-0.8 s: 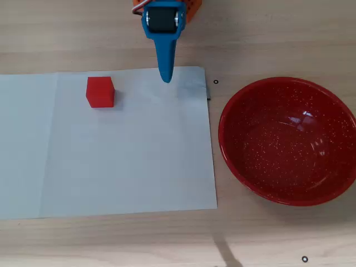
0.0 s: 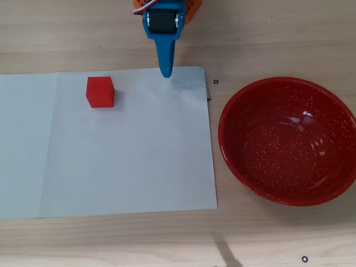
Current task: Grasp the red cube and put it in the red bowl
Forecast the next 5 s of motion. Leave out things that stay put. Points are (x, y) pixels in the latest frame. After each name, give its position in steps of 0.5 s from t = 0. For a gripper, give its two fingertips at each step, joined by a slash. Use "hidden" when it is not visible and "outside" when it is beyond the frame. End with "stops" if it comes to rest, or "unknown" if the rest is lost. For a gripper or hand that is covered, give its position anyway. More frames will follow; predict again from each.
red cube: (100, 92) (100, 92) (100, 92) (100, 92) (100, 92) (100, 92) (100, 92) (98, 87) (94, 80) (91, 73) (112, 65)
blue robot gripper: (167, 77)/(167, 74) (148, 58)/(149, 55) (124, 44)/(125, 42) (99, 65)/(101, 59) (88, 94)/(94, 67) (89, 110)/(95, 73) (94, 122)/(98, 78) (93, 116)/(97, 75) (91, 105)/(94, 70) (89, 93)/(91, 65) (109, 90)/(111, 57)

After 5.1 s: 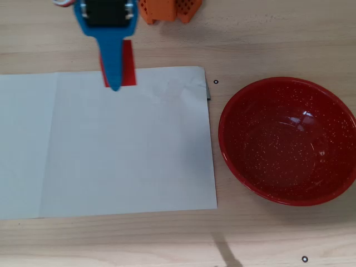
red cube: (118, 63) (241, 66) (300, 102) (299, 153) (281, 160) (276, 162) stops
blue robot gripper: (115, 90)/(117, 56) (245, 90)/(234, 56) (309, 119)/(283, 86) (306, 132)/(271, 102) (248, 63)/(238, 54) (198, 44)/(196, 41) (161, 47)/(161, 44) (163, 63)/(163, 60) (165, 80)/(165, 76) (163, 82)/(163, 79) (161, 82)/(161, 78)

